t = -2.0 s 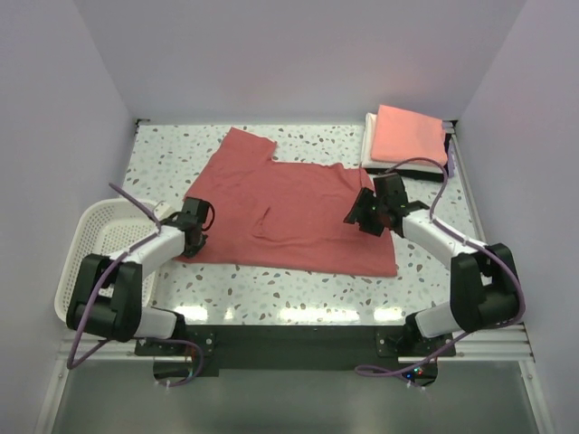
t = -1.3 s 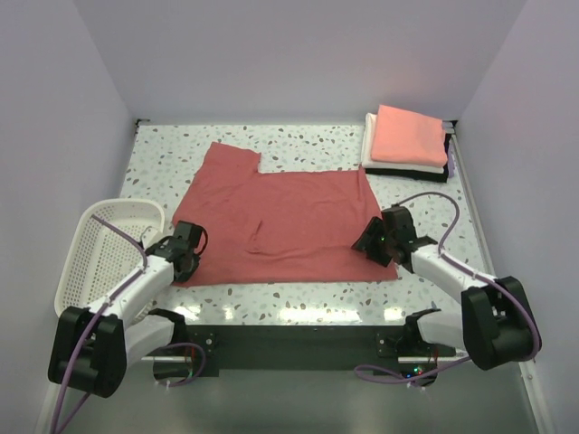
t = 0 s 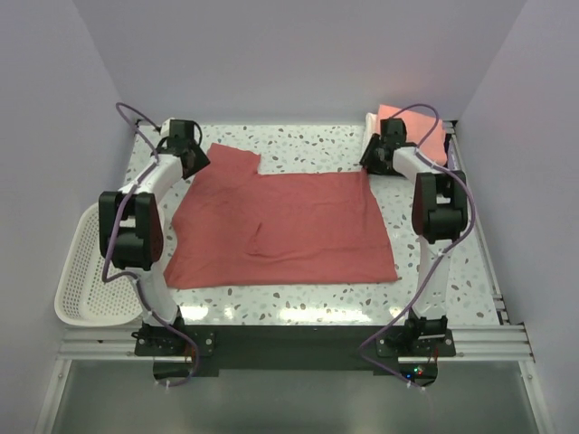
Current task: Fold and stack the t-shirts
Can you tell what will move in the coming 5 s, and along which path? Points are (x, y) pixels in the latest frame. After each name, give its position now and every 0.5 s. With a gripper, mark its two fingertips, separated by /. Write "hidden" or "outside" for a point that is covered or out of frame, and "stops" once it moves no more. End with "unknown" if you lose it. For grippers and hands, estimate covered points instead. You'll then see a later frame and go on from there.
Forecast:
red t-shirt: (277, 224) (277, 224) (277, 224) (277, 224) (277, 224) (277, 224) (277, 223) (277, 223) (277, 216) (276, 211) (276, 208)
folded salmon t-shirt: (409, 137) (417, 134) (421, 133) stops
folded white t-shirt: (404, 144) (411, 140) (415, 140) stops
folded black t-shirt: (408, 155) (414, 151) (420, 150) stops
robot's left gripper: (194, 171)/(204, 163) (198, 166)/(208, 159) (200, 156)/(212, 149) (204, 149)/(216, 143) (209, 149)/(216, 146) (217, 148)/(217, 148) (218, 144)/(218, 144) (218, 140)/(218, 140) (214, 127)/(214, 127) (212, 116)/(212, 116) (211, 112)/(211, 112)
robot's right gripper: (361, 162)/(369, 166) (372, 157)/(379, 162) (381, 160)/(389, 165) (381, 145)/(389, 150) (377, 145)/(385, 150) (365, 154)/(375, 157) (360, 165)/(369, 167) (366, 166)/(367, 167) (371, 168)/(371, 169) (378, 165)/(379, 166) (377, 162)/(380, 163)

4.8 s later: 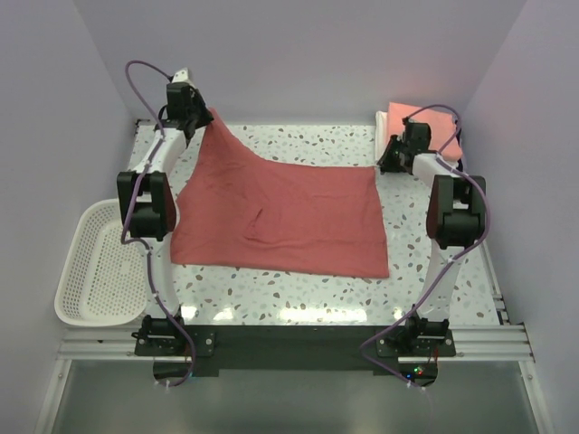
red t-shirt: (276, 208) (276, 208) (276, 208) (276, 208) (276, 208) (276, 205) (277, 202) (278, 204) (281, 219) (281, 227) (280, 229)
robot's left gripper: (210, 113)/(210, 113) (213, 113)/(213, 113) (213, 113)/(213, 113) (213, 113)/(213, 113) (214, 114)/(214, 114) (213, 113)/(213, 113) (206, 108)/(206, 108) (203, 111)/(203, 111) (194, 151)/(194, 151) (188, 183)/(188, 183) (185, 189)/(185, 189)
robot's right gripper: (379, 162)/(382, 163) (362, 150)/(366, 151) (366, 162)/(372, 163) (367, 164)/(374, 166) (369, 165)/(370, 165) (373, 163)/(373, 163) (379, 159)/(379, 159) (384, 161)/(384, 161) (389, 179)/(389, 179) (388, 205)/(388, 205) (384, 222)/(384, 222)

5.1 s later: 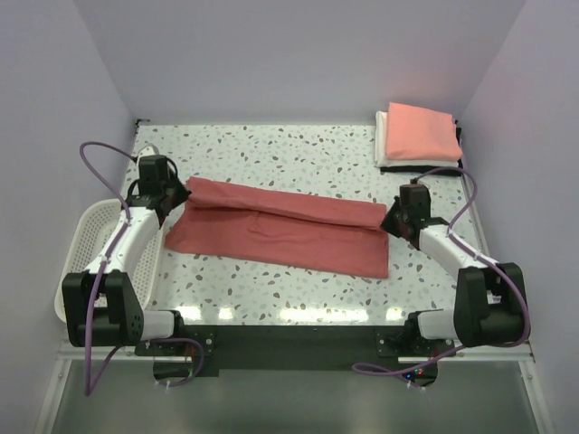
robot's left gripper: (185, 192)/(185, 192) (188, 204)/(188, 204) (193, 219)/(193, 219) (196, 220)/(196, 220) (197, 219)/(197, 219) (196, 219)/(196, 219) (191, 214)/(191, 214) (191, 219)/(191, 219) (194, 231)/(194, 231) (198, 238)/(198, 238) (191, 235)/(197, 229)
robot's right gripper: (383, 224)/(383, 224) (378, 225)/(385, 229) (367, 222)/(375, 226) (374, 230)/(382, 234) (374, 235)/(382, 239) (381, 235)/(381, 235) (384, 230)/(384, 230) (384, 230)/(384, 230) (384, 231)/(384, 231) (383, 231)/(384, 231) (366, 216)/(375, 219)

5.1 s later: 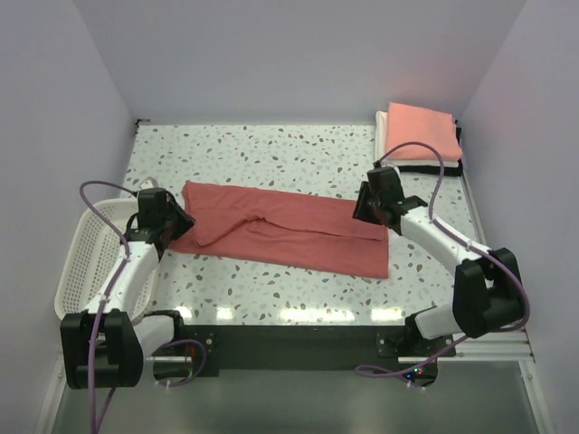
red t-shirt: (280, 230) (280, 230) (280, 230) (280, 230) (281, 230) (283, 229) (285, 221) (288, 215) (291, 212) stops
robot's left gripper: (188, 225)/(193, 220) (203, 222)/(205, 221) (198, 244)/(198, 244) (207, 211)/(207, 211) (237, 213)/(237, 213) (240, 208)/(240, 208) (264, 175)/(264, 175) (288, 163)/(294, 160) (292, 156)/(300, 152) (272, 158)/(278, 154) (246, 242)/(253, 238)
robot's right gripper: (355, 213)/(364, 215) (343, 214)/(352, 216) (343, 216)/(352, 218) (343, 217)/(352, 219) (345, 224)/(354, 225) (344, 228)/(353, 230) (307, 267)/(314, 270) (265, 263)/(273, 266) (299, 228)/(311, 230) (325, 250)/(338, 251) (333, 269)/(346, 269)

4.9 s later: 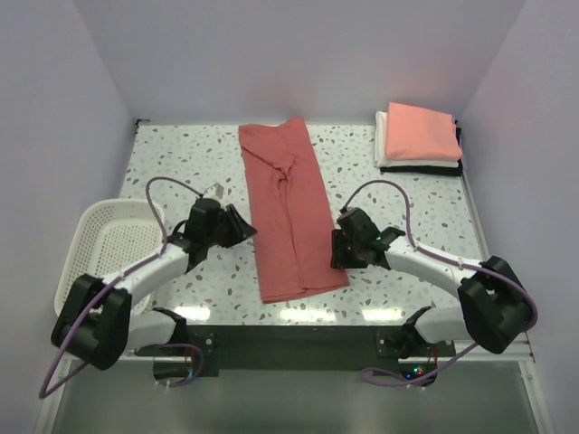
red t-shirt: (291, 212) (291, 212) (291, 212) (291, 212) (289, 212) (289, 216) (288, 203) (287, 191) (287, 186) (287, 183) (287, 178)
robot's left gripper: (249, 234)/(256, 230) (244, 266)/(252, 263) (254, 288)/(262, 287) (264, 294)/(268, 294) (262, 296)/(262, 296) (252, 303)/(252, 303) (262, 255)/(262, 255) (265, 213)/(265, 213) (260, 195)/(260, 195) (257, 190)/(257, 190) (253, 186)/(253, 186)
robot's right gripper: (332, 265)/(345, 265) (337, 279)/(349, 280) (341, 279)/(352, 280) (343, 281)/(351, 282) (341, 286)/(341, 286) (343, 299)/(343, 299) (325, 242)/(325, 242) (313, 204)/(313, 204) (319, 187)/(319, 187) (321, 181)/(321, 181) (323, 175)/(323, 175)

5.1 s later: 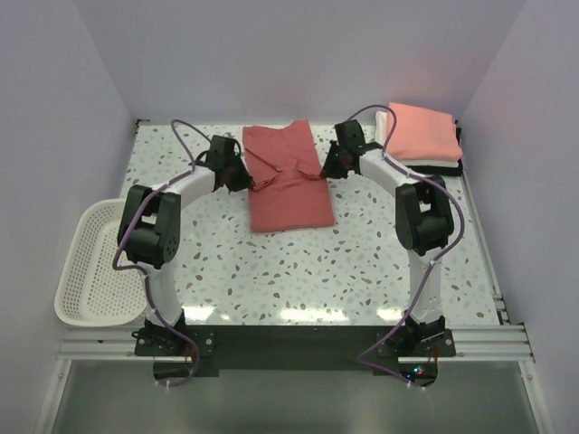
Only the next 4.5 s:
robot's left gripper: (252, 184)/(254, 182) (244, 174)/(248, 171) (277, 196)/(277, 196) (255, 173)/(255, 173) (257, 173)/(257, 173) (256, 173)/(256, 173) (251, 168)/(256, 166) (267, 194)/(269, 193) (266, 225)/(267, 225) (269, 205)/(269, 205)
robot's right gripper: (322, 173)/(323, 173) (317, 158)/(330, 163) (298, 177)/(304, 178) (298, 175)/(304, 176) (300, 170)/(306, 171) (284, 167)/(291, 167) (283, 174)/(295, 173) (281, 171)/(295, 171) (287, 163)/(302, 162) (303, 192)/(317, 192)

